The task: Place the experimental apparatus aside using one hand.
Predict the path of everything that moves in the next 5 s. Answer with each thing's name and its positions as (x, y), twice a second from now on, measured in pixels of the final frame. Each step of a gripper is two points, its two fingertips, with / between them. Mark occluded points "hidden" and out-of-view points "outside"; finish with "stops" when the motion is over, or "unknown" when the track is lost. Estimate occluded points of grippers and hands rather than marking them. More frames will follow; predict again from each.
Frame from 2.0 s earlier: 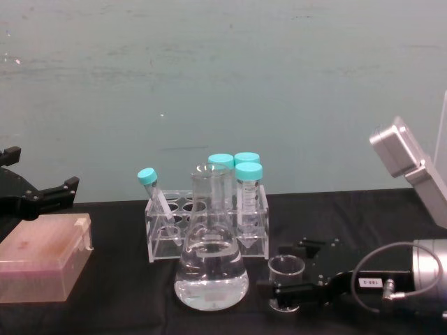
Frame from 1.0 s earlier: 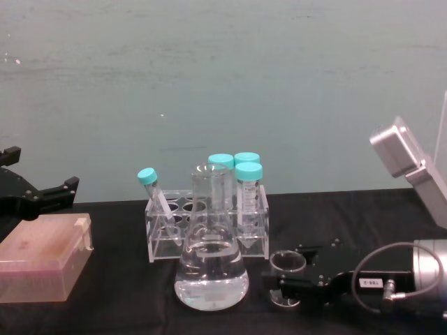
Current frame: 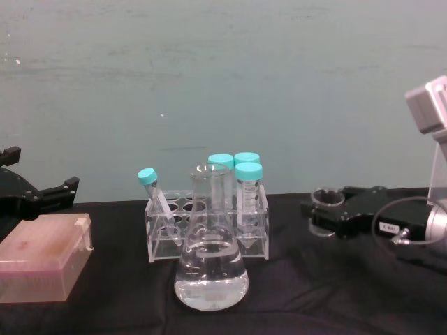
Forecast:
small glass beaker: (325, 212) (346, 195) (372, 185) (396, 191) (411, 195) (421, 199) (422, 200) (422, 200) (421, 201) (421, 205) (422, 206)
robot's right gripper: (307, 204)/(323, 193) (327, 187)/(347, 177) (356, 177)/(377, 170) (377, 184)/(400, 178) (399, 187)/(423, 182) (405, 189)/(429, 185) (411, 190)/(435, 186) (405, 191)/(429, 186) (404, 191)/(427, 187) (406, 195)/(429, 191) (406, 196)/(429, 192)

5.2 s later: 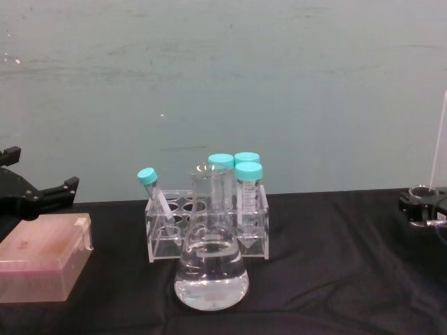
robot's right gripper: (406, 196)/(429, 192) (406, 196)/(429, 192) (400, 197)/(435, 191) (394, 199)/(443, 190) (393, 194)/(444, 183) (386, 175)/(437, 160) (357, 152)/(407, 132) (339, 156)/(385, 133) (304, 180)/(344, 152) (270, 197)/(304, 165) (252, 202)/(283, 170)

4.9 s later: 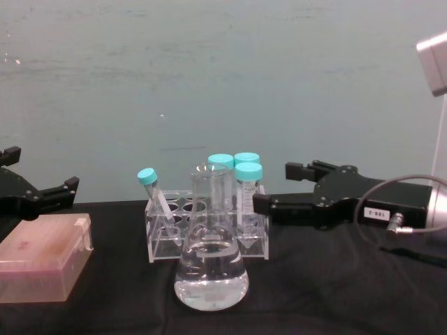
robot's right gripper: (255, 201)/(287, 170) (239, 208)/(268, 173) (230, 203)/(258, 170) (217, 203)/(245, 171) (204, 207)/(232, 175) (191, 204)/(220, 173) (181, 205)/(210, 174) (179, 204)/(209, 174) (179, 205)/(210, 175) (183, 199)/(205, 178) (188, 196)/(201, 182)

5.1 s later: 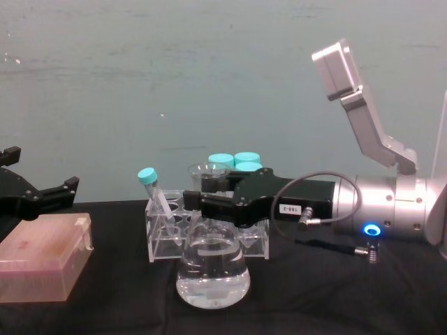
conical flask with clear liquid: (212, 241) (243, 230) (274, 218) (309, 207) (362, 199) (398, 200) (423, 207) (436, 210) (440, 210) stops
robot's right gripper: (188, 195)/(202, 182) (198, 185)/(212, 172) (233, 173)/(247, 160) (295, 157)/(310, 147) (353, 148)/(371, 140) (392, 151)/(411, 143) (415, 159)/(436, 152) (419, 163)/(441, 156) (426, 162)/outside (425, 165)/outside (423, 168)/(445, 163)

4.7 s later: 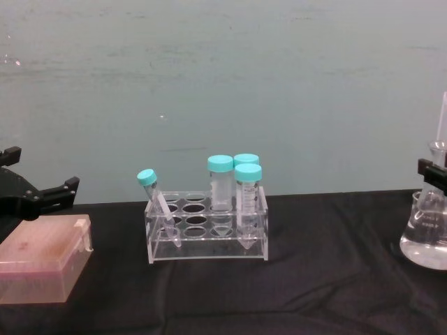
robot's right gripper: (424, 167)/(446, 161) (423, 169)/(445, 163) (423, 168)/(445, 162) (413, 173)/outside (410, 173)/outside (413, 161)/outside (418, 131)/outside (384, 107)/(434, 81) (399, 164)/(442, 135) (436, 209)/outside (437, 209)/outside

